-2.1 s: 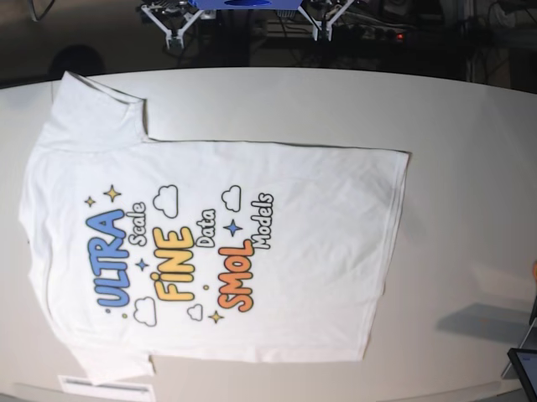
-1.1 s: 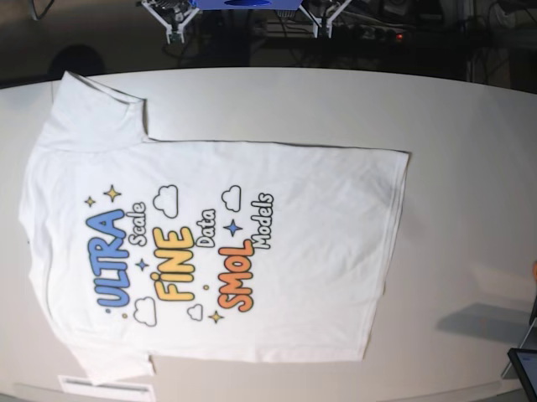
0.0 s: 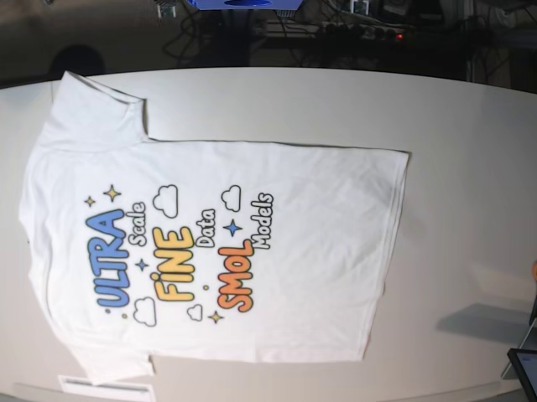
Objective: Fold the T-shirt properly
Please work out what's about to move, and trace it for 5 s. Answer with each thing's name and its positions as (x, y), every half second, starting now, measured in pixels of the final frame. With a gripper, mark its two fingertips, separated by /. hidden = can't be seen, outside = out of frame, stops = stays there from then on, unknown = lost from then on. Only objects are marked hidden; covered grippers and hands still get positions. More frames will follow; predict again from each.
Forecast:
robot's left gripper: outside outside (415, 37)/(414, 37) (474, 88)/(474, 88) (488, 123)/(488, 123) (475, 131)/(473, 131) stops
robot's right gripper: outside outside (93, 17)/(93, 17) (53, 74)/(53, 74) (65, 123)/(64, 123) (46, 120)/(30, 106) (52, 107)/(38, 90) (66, 104)/(52, 87) (64, 113)/(49, 96) (56, 115)/(43, 96) (80, 122)/(66, 105)

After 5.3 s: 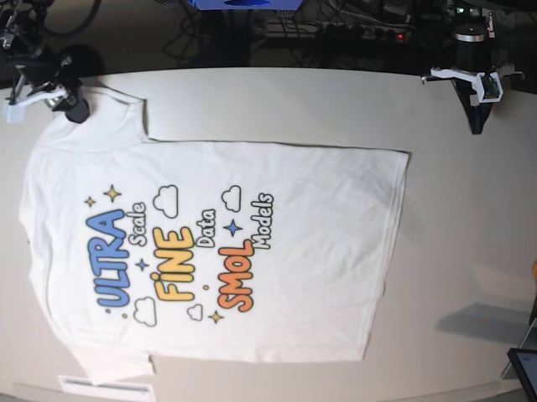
white printed T-shirt: (203, 241) (203, 241) (203, 241) (203, 241) (203, 241) (203, 241) (203, 241) (205, 239) (222, 226) (234, 219) (235, 225)
robot's left gripper: (475, 127)/(473, 127) (491, 124)/(467, 131) (442, 152)/(422, 159) (420, 134)/(402, 144) (425, 143)/(410, 156) (409, 155)/(394, 167) (388, 165)/(374, 175) (380, 162)/(380, 163) (403, 135)/(402, 135) (417, 129)/(416, 129) (419, 144)/(419, 144)
robot's right gripper: (82, 119)/(74, 109) (82, 109)/(82, 108) (83, 109)/(82, 108) (83, 109)/(82, 108) (83, 108)/(83, 107) (83, 108)/(83, 108) (83, 108)/(83, 107) (83, 108)/(82, 108) (87, 115)/(86, 115) (86, 111)/(85, 110) (87, 147)/(86, 146)

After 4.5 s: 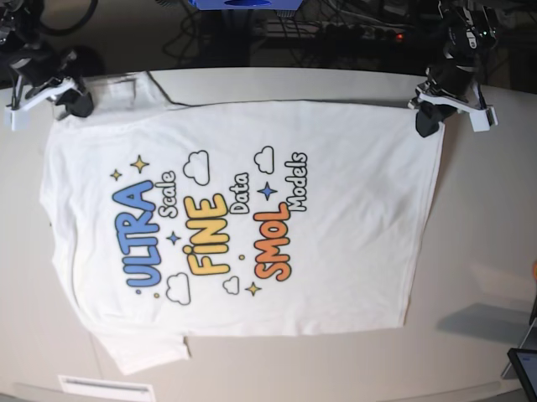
white printed T-shirt: (234, 219) (235, 225) (235, 235) (234, 244) (232, 251) stops
robot's left gripper: (417, 129)/(416, 129) (419, 144)/(419, 144) (426, 170)/(425, 170) (427, 182)/(427, 182) (424, 193)/(424, 193) (423, 206)/(423, 206) (424, 218)/(424, 220) (450, 239)/(451, 251) (462, 213)/(456, 223) (474, 198)/(474, 198) (445, 207)/(445, 207)
robot's right gripper: (86, 111)/(85, 110) (87, 147)/(86, 146) (83, 176)/(82, 175) (75, 198)/(74, 197) (75, 207)/(75, 206) (87, 220)/(87, 220) (88, 229)/(82, 224) (78, 250)/(63, 240) (109, 210)/(85, 212) (75, 198)/(75, 198) (77, 185)/(76, 185)

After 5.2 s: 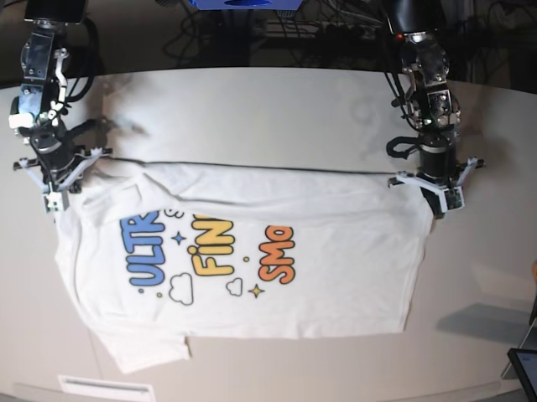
white printed T-shirt: (233, 254) (233, 254) (235, 243) (240, 224) (236, 215) (233, 206) (232, 202) (232, 202) (232, 193) (232, 182) (233, 179)
robot's left gripper: (434, 211)/(434, 211) (407, 199)/(407, 199) (416, 177)/(416, 177) (433, 154)/(432, 154) (430, 138)/(430, 138) (430, 127)/(430, 127) (450, 133)/(450, 133) (419, 157)/(419, 157) (422, 129)/(422, 129) (421, 122)/(421, 122) (421, 122)/(421, 122)
robot's right gripper: (76, 190)/(76, 190) (78, 181)/(78, 181) (74, 172)/(74, 173) (74, 153)/(74, 153) (71, 129)/(71, 129) (69, 117)/(68, 117) (69, 115)/(68, 115) (68, 117)/(68, 117) (67, 115)/(67, 115) (56, 103)/(55, 103) (56, 102)/(55, 102)

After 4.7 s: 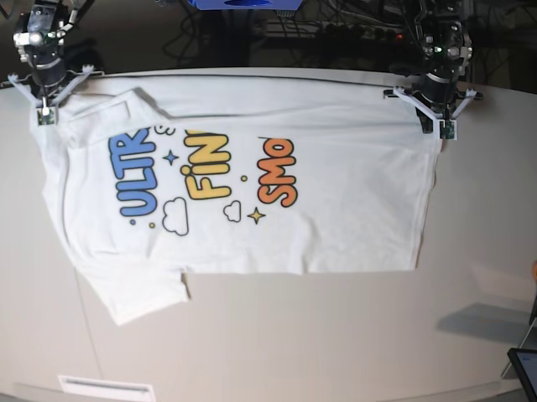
robot's left gripper: (421, 122)/(421, 122) (421, 122)/(421, 122) (465, 153)/(465, 153) (480, 202)/(473, 203) (500, 208)/(467, 212) (502, 210)/(469, 214) (501, 209)/(468, 214) (502, 209)/(469, 213) (491, 218)/(460, 224) (447, 244)/(412, 255) (433, 257)/(399, 271)
robot's right gripper: (55, 102)/(55, 102) (52, 115)/(52, 115) (25, 156)/(21, 156) (52, 234)/(28, 243) (80, 252)/(45, 261) (77, 267)/(49, 261) (83, 254)/(58, 246) (95, 258)/(74, 253) (89, 251)/(88, 251) stops

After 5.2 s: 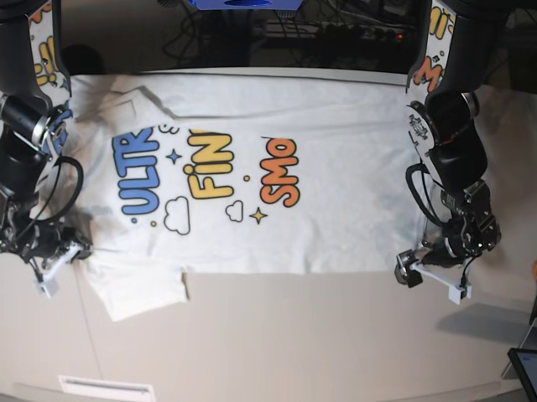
white printed T-shirt: (235, 178) (235, 178) (235, 178) (236, 181) (239, 186) (241, 191) (243, 195) (241, 196) (238, 191) (236, 185) (234, 177)
robot's left gripper: (428, 259)/(395, 272) (417, 260)/(393, 267) (410, 261)/(400, 264) (406, 260)/(405, 261) (417, 271)/(416, 272) (415, 282)/(414, 282) (423, 290)/(421, 290) (424, 280)/(422, 280) (424, 276)/(423, 276) (421, 248)/(419, 248) (417, 224)/(415, 224)
robot's right gripper: (88, 252)/(87, 252) (88, 252)/(87, 252) (88, 252)/(87, 252) (88, 252)/(87, 252) (95, 260)/(94, 259) (93, 275)/(91, 275) (92, 274)/(90, 274) (81, 278)/(80, 277) (76, 264)/(75, 264) (74, 246)/(72, 246) (70, 234)/(69, 234)

